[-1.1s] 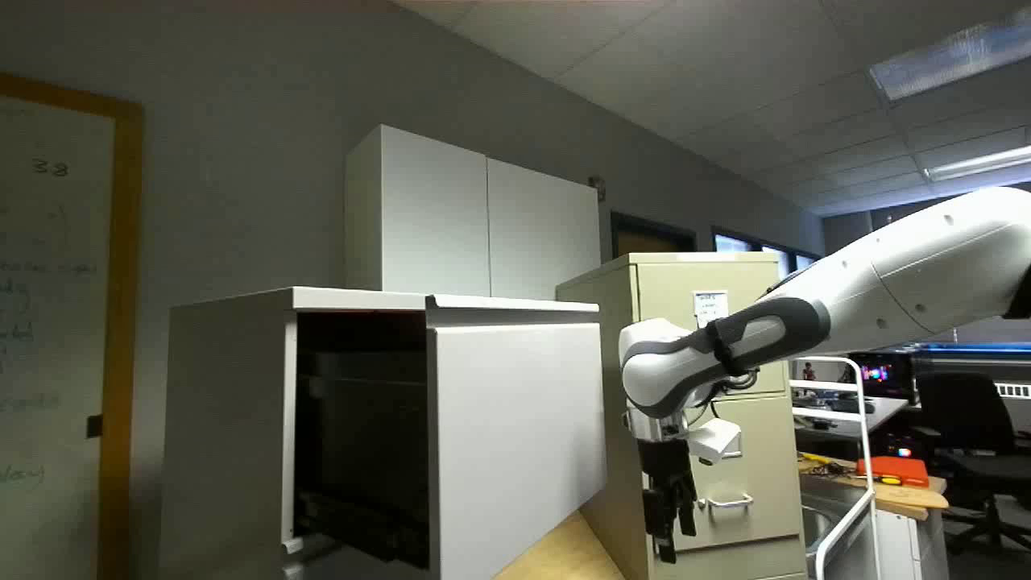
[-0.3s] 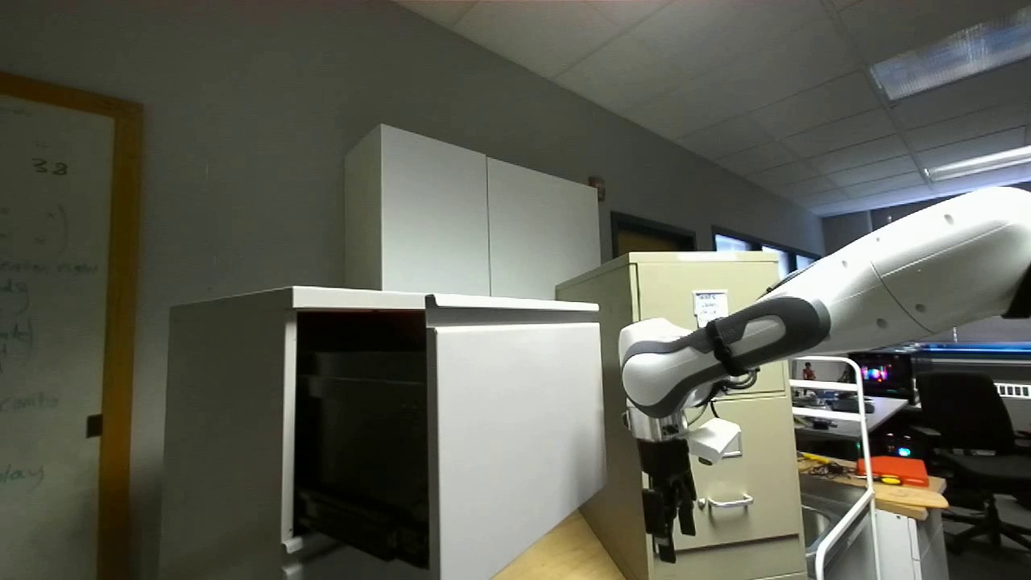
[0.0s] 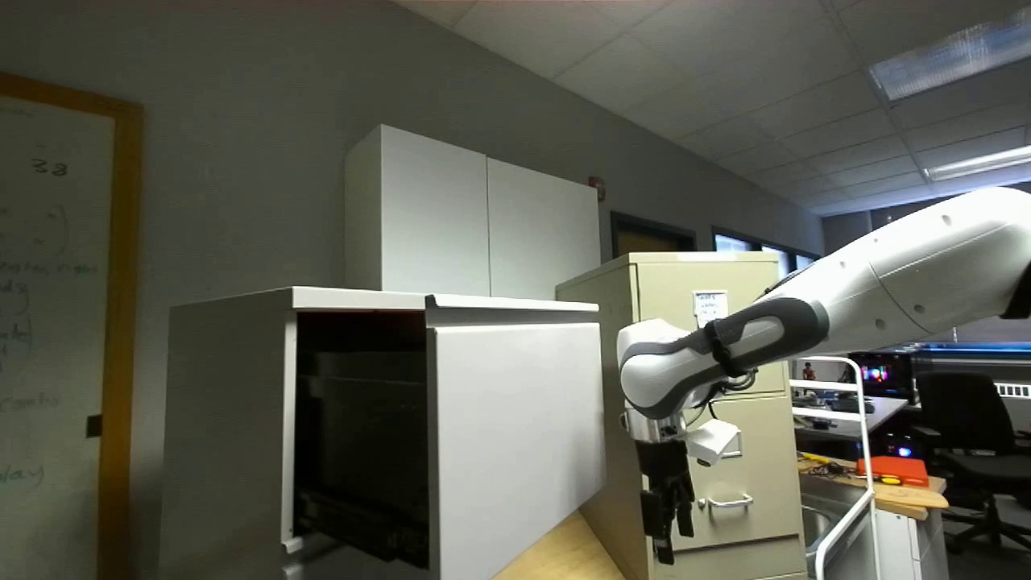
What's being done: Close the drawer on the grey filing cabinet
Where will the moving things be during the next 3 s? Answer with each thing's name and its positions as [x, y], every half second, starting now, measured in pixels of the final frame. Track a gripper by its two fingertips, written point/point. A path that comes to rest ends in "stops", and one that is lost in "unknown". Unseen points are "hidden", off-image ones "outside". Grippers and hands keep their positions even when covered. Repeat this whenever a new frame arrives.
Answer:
grey filing cabinet drawer: [459, 435] [459, 435] [459, 435] [453, 434] [440, 432] [411, 427] [388, 420]
gripper: [687, 537]/[668, 561] [665, 500]/[648, 524] [622, 449]/[614, 459] [580, 415]/[579, 415] [544, 404]/[544, 404] [475, 395]/[474, 395] [416, 391]/[415, 391]

